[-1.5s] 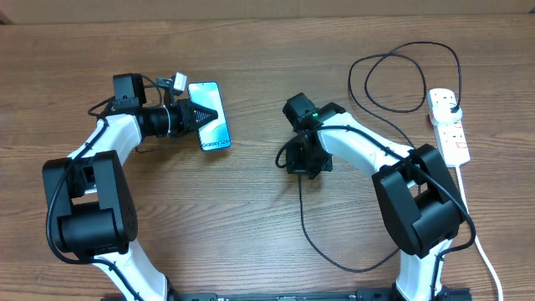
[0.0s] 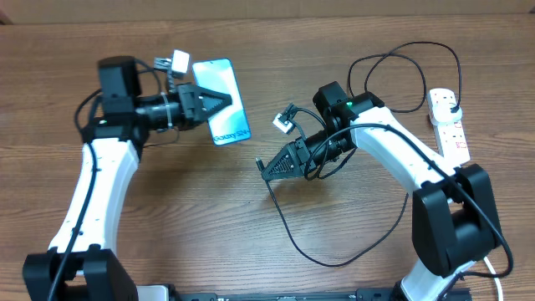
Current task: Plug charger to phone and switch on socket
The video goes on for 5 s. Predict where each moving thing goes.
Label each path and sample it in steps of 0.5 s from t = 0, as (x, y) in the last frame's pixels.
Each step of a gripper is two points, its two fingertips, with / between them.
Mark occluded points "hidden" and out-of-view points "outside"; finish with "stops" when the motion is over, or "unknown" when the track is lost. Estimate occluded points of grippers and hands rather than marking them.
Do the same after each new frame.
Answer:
black charging cable: (374, 143) (371, 142) (367, 140) (363, 139) stops
robot's right gripper: (265, 176)/(265, 176) (258, 163)/(258, 163) (247, 161)/(247, 161) (245, 159)/(245, 159) (245, 158)/(245, 158) (245, 158)/(245, 158) (244, 156)/(244, 156) (244, 156)/(244, 156) (245, 154)/(245, 154) (246, 153)/(246, 153) (243, 147)/(243, 147)

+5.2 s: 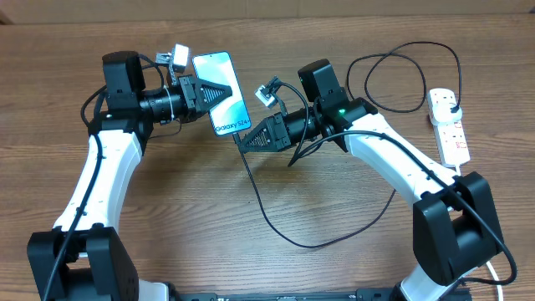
blue-screen smartphone: (222, 94) (220, 91) (219, 89) (227, 98) (241, 110) (247, 113) (261, 120) (255, 117) (253, 122) (261, 128) (269, 131)
robot's left gripper: (230, 92)/(231, 92) (227, 92)/(227, 92) (227, 89)/(227, 88) (241, 100)/(241, 100) (249, 110)/(250, 109) (256, 114)/(256, 114) (271, 122)/(271, 122) (257, 114)/(258, 114) (255, 120)/(255, 120) (272, 129)/(272, 129) (278, 133)/(278, 133)
robot's right gripper: (242, 145)/(242, 145) (239, 142)/(239, 142) (237, 138)/(237, 139) (237, 124)/(237, 124) (252, 112)/(260, 115) (278, 128)/(290, 131) (271, 152)/(288, 148) (268, 157)/(283, 151) (288, 130)/(292, 129) (286, 116)/(286, 116) (285, 109)/(285, 109)

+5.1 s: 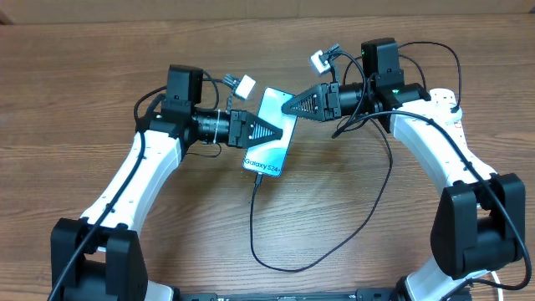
blue-screen smartphone: (270, 132) (271, 128) (272, 125) (274, 123) (274, 122) (274, 125) (275, 136) (277, 150) (278, 164) (273, 167) (269, 164)
robot's left gripper: (280, 132)/(280, 132) (280, 130)/(280, 130) (280, 128)/(281, 128) (282, 123)/(283, 123) (283, 123)/(285, 122) (256, 109)/(260, 106) (210, 92)/(221, 83) stops
robot's right gripper: (285, 109)/(285, 109) (284, 111)/(284, 111) (283, 111)/(283, 112) (284, 111)/(283, 111) (283, 110)/(283, 110) (283, 113)/(283, 113) (288, 127)/(288, 127) (282, 143)/(282, 143) (284, 154)/(284, 154) (278, 156)/(278, 156) (273, 154)/(273, 154)

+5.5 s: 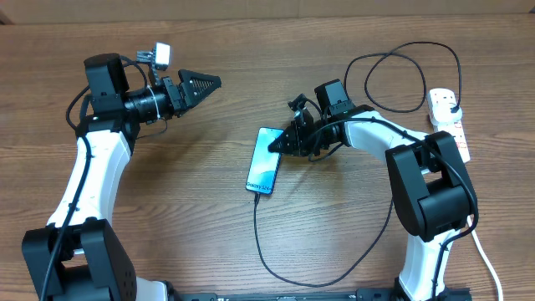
robot's right gripper: (273, 149)/(273, 149) (271, 147)/(271, 147) (272, 147)/(275, 148) (270, 145)/(278, 148) (269, 144)/(279, 147) (266, 141)/(282, 146) (262, 138)/(286, 145) (272, 137)/(302, 146) (306, 124)/(345, 126) (369, 114)/(412, 114) (428, 113)/(472, 124)

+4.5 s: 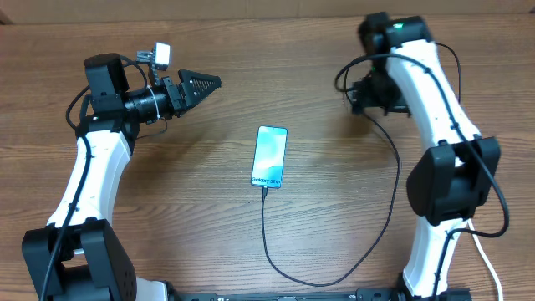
robot's right gripper: (369, 114)/(412, 114) (428, 113)/(472, 124) (471, 112)/(507, 139) (463, 112)/(495, 140) (460, 121)/(490, 150) (465, 125)/(492, 154) (468, 121)/(494, 151) (463, 123)/(488, 153) (462, 123)/(486, 153) (460, 125)/(482, 156) (458, 126)/(480, 157)

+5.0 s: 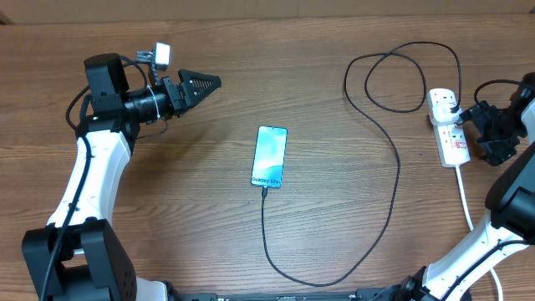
robot's left gripper: (206, 91)/(219, 81) (206, 91)/(219, 81) (206, 91)/(219, 81) (206, 91)/(219, 81) (206, 91)/(219, 81) (206, 91)/(219, 81) (206, 91)/(219, 81) (206, 91)/(219, 81) (193, 88)/(212, 75) (162, 83)/(189, 66) (147, 77)/(178, 60)
robot's right gripper: (458, 126)/(480, 157) (457, 127)/(479, 159) (454, 131)/(479, 160) (449, 136)/(477, 164) (439, 133)/(470, 157) stops

